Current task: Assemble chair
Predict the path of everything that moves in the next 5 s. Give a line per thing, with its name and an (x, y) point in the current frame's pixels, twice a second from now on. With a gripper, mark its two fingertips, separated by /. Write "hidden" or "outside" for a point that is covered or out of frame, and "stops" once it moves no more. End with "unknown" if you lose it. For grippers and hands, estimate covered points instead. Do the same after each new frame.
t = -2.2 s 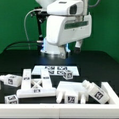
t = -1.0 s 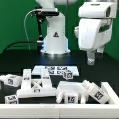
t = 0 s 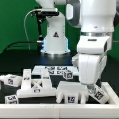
white chair leg: (96, 92) (97, 93) (93, 85) (88, 77) (88, 72) (92, 70) (96, 68) (97, 70) (98, 75) (98, 77) (98, 77)
gripper: (92, 94)/(96, 86) (93, 94)/(96, 89) (86, 79)/(89, 77) (80, 74)/(85, 72) (77, 69)/(84, 68) (87, 66)/(94, 65) (94, 64)/(101, 64) (93, 73)/(101, 72) (94, 75)/(103, 75) (87, 67)/(104, 65) (80, 71)/(98, 70)

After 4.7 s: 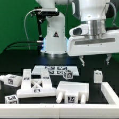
white chair seat: (73, 92) (73, 92) (73, 92) (73, 92) (73, 92) (73, 92) (73, 92) (79, 92) stops
gripper: (87, 67)/(105, 65) (81, 70)/(101, 69) (81, 72)/(101, 70) (73, 78)/(94, 76) (63, 88)/(85, 86) (61, 96)/(83, 95) (64, 96)/(79, 95) (79, 92)/(79, 92) (80, 92)/(80, 92) (77, 93)/(94, 92) (69, 95)/(92, 94)

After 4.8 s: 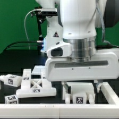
white chair seat: (79, 92) (79, 92) (80, 93) (81, 89) (80, 84) (81, 85) stops
gripper: (72, 94)/(94, 93) (71, 97)/(93, 96) (74, 98)/(89, 97) (76, 96)/(89, 96) (75, 87)/(86, 87) (77, 88)/(89, 88) (75, 88)/(90, 88) (72, 83)/(93, 83) (62, 88)/(83, 89) (67, 85)/(88, 85) (63, 85)/(83, 86)

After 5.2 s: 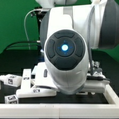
white chair seat: (81, 85) (81, 85) (81, 84) (83, 81) (87, 74) (92, 73) (96, 82) (88, 88) (87, 91) stops
gripper: (61, 88)/(81, 89) (62, 90)/(81, 92) (69, 91)/(74, 92) (72, 84)/(76, 85) (75, 57)/(79, 57) (79, 60)/(83, 60) (82, 62)/(87, 61) (75, 69)/(80, 69) (73, 75)/(79, 75) (64, 75)/(88, 75) (66, 80)/(93, 78)

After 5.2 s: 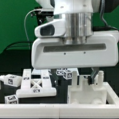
white chair seat: (87, 91) (87, 91) (87, 91) (87, 91) (87, 91) (87, 91) (91, 75) (89, 74) (86, 79) (90, 87) (95, 96)
gripper: (62, 84)/(88, 83) (63, 88)/(88, 87) (59, 95)/(85, 94) (59, 98)/(83, 99) (57, 100)/(79, 100) (66, 100)/(70, 100) (75, 87)/(76, 87) (68, 71)/(69, 71) (66, 78)/(67, 78) (69, 84)/(69, 84) (75, 96)/(76, 96)

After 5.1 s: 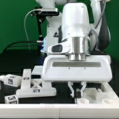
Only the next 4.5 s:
gripper: (76, 97)/(77, 97) (77, 98)/(78, 98) (71, 91)/(83, 91) (82, 72)/(103, 70) (84, 70)/(104, 70) (84, 67)/(103, 69) (89, 69)/(108, 71) (94, 69)/(113, 70) (91, 70)/(109, 71) (89, 74)/(106, 76)

